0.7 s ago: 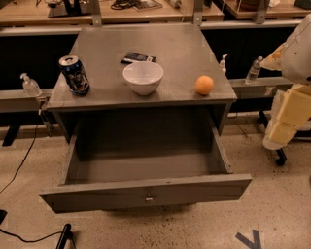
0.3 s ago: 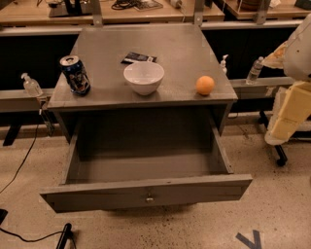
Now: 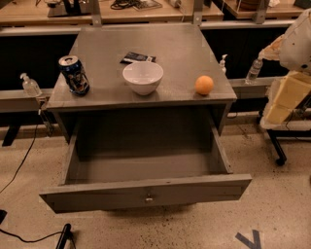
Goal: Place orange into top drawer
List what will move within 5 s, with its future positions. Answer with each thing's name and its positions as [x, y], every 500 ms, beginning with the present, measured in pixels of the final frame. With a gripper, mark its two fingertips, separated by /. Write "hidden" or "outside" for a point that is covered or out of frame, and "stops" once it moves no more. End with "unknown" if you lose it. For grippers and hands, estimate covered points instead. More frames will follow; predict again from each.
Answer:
orange: [204, 85] [204, 85] [204, 85] [204, 85] [204, 85] [205, 84] [208, 81] [203, 92] [190, 104] [172, 125] [151, 153]
robot gripper with yellow fingers: [265, 125]/[259, 55] [242, 103]/[247, 47] [225, 96]/[235, 50] [210, 96]/[222, 59] [195, 96]/[209, 68] [195, 92]/[201, 78] [200, 89]/[204, 76] [194, 101]/[198, 87] [181, 113]/[185, 97] [162, 134]/[167, 116] [142, 160]/[147, 144]

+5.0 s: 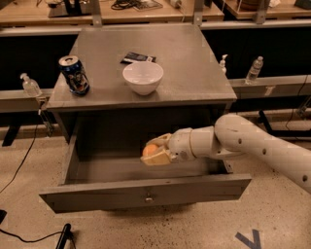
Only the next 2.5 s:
robot gripper with yellow fingers: [142, 160]/[147, 144] [138, 161]/[143, 147] [139, 160]/[144, 146] [141, 162]/[149, 143] [140, 174]/[157, 135] [147, 167]/[166, 126]

